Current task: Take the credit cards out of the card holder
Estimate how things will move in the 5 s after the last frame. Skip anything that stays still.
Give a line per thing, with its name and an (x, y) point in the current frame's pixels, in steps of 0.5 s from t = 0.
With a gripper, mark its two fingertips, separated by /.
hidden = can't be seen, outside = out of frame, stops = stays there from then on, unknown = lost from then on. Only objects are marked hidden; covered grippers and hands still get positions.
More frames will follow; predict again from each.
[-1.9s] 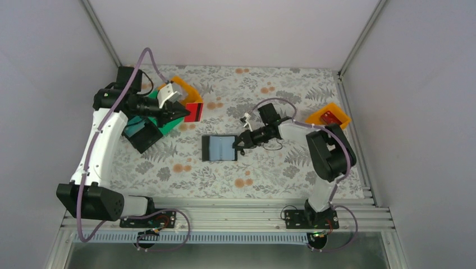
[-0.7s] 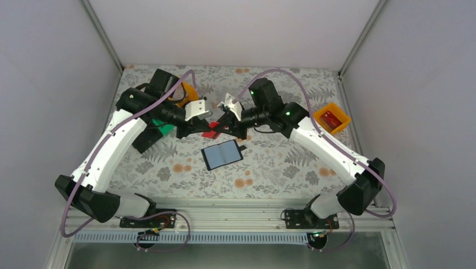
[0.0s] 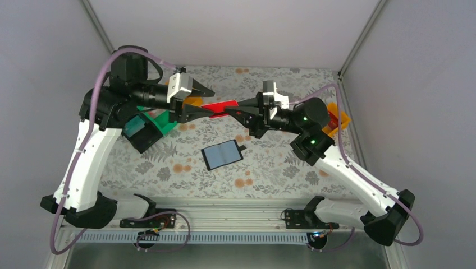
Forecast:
red credit card: (221, 108) (225, 104) (220, 103) (213, 107) (210, 111) hidden hidden hidden hidden hidden hidden
robot's left gripper: (214, 94)/(213, 112) (215, 107)/(214, 109) (212, 103)/(212, 104) (203, 109)/(204, 109) (206, 111)/(206, 111) (208, 109)/(209, 113) (195, 96)/(207, 119) (192, 94)/(206, 114) (195, 94)/(208, 114) stops
robot's right gripper: (225, 108)/(225, 107) (229, 105)/(229, 103) (218, 99)/(232, 69) (220, 114)/(227, 89) (213, 107)/(214, 104) (217, 108)/(217, 107) (270, 91)/(270, 91) (322, 98)/(323, 97) (330, 111)/(331, 111) (329, 116)/(330, 116) (324, 121)/(337, 109)

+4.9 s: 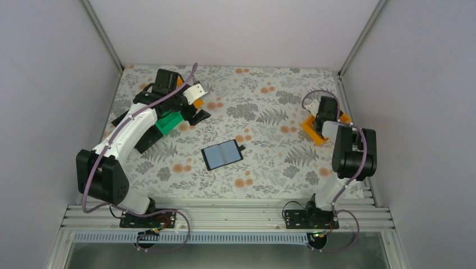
robot's left gripper: (198, 96)/(210, 115) (196, 93)/(208, 114) (162, 85)/(183, 101) (135, 114)/(159, 116) (133, 76)/(159, 83) (146, 77)/(169, 89) (149, 80)/(170, 92) stops
robot's right gripper: (325, 121)/(336, 110) (321, 119)/(338, 104) (313, 87)/(339, 80) (306, 108)/(331, 108) (330, 91)/(353, 88) (321, 121)/(339, 109) (321, 124)/(336, 114) (323, 124)/(332, 118) (323, 121)/(326, 119) (319, 125)/(321, 123) (318, 118)/(326, 112)

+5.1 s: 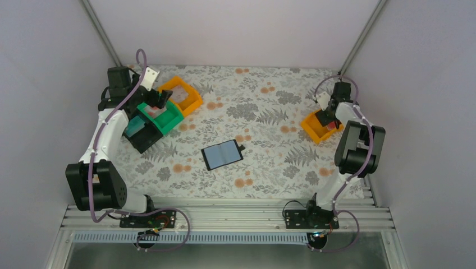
robot's right gripper: (321, 119)/(333, 112) (320, 123)/(332, 117) (314, 124)/(323, 118) (318, 125)/(331, 117) (318, 123)/(327, 117) (316, 124)/(327, 116) (320, 125)/(334, 117) (323, 121)/(329, 117) (325, 118)/(328, 116) (331, 114)/(332, 113) (335, 109)/(335, 109)

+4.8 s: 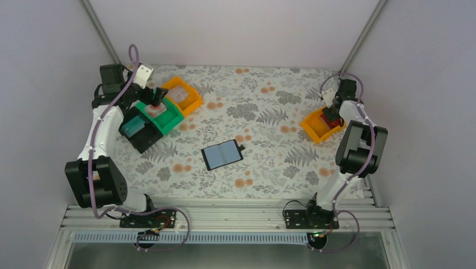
white card with red circles: (155, 109) (155, 109) (156, 108) (159, 105) (161, 102) (154, 95) (156, 96) (157, 97) (156, 93) (159, 92) (180, 87)
robot's left gripper: (148, 78)/(167, 90) (149, 78)/(168, 90) (122, 82)/(144, 91) (98, 101)/(122, 105) (93, 114)/(116, 115) (101, 111)/(121, 113) (132, 87)/(144, 93) (141, 94)/(151, 97) (148, 96)/(150, 97) (149, 94)/(150, 95) (156, 78)/(157, 78)
robot's right gripper: (332, 113)/(333, 112) (334, 92)/(335, 91) (236, 72)/(236, 71) (167, 106)/(167, 105) (161, 109)/(161, 109) (152, 103)/(152, 103) (154, 106)/(154, 106) (152, 103)/(152, 103) (151, 101)/(151, 100) (155, 103)/(151, 97) (168, 81)/(174, 50)

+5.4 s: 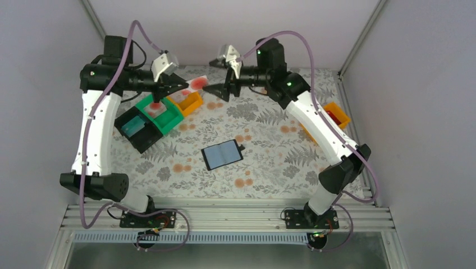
white card with red circles: (197, 84) (208, 96) (210, 95) (217, 87) (224, 79) (219, 86) (214, 92) (200, 80) (172, 100) (156, 110) hidden
robot's left gripper: (187, 84)/(187, 85) (199, 94)/(199, 94) (186, 75)/(196, 91) (202, 86)/(206, 114) (215, 112)/(207, 124) (218, 92)/(211, 102) (215, 91)/(214, 91) (188, 71)/(188, 72) (148, 90)/(149, 91) (155, 104)/(155, 105) (152, 105)/(153, 105)
robot's right gripper: (203, 89)/(210, 65) (211, 103)/(211, 95) (215, 94)/(215, 94) (227, 83)/(227, 84) (231, 81)/(231, 81) (227, 87)/(227, 87) (223, 94)/(223, 95) (233, 75)/(241, 85) (262, 75)/(280, 75) (260, 80)/(278, 79) (259, 81)/(277, 79)

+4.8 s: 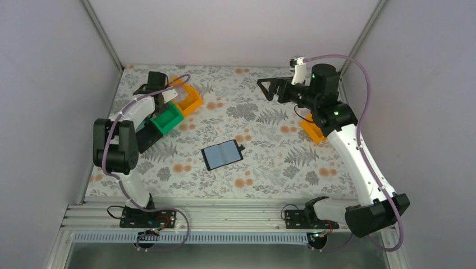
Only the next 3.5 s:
robot's left gripper: (155, 103)/(155, 103) (151, 104)/(152, 105) (148, 102)/(151, 107) (148, 95)/(158, 109) (150, 77)/(168, 93) (141, 98)/(165, 102) (141, 118)/(164, 120) (147, 116)/(170, 120)
robot's right gripper: (259, 81)/(277, 80) (259, 82)/(277, 80) (259, 81)/(278, 78) (259, 82)/(278, 79) (288, 81)/(306, 82) (314, 115)/(336, 120) (311, 124)/(334, 128) (295, 118)/(317, 116)

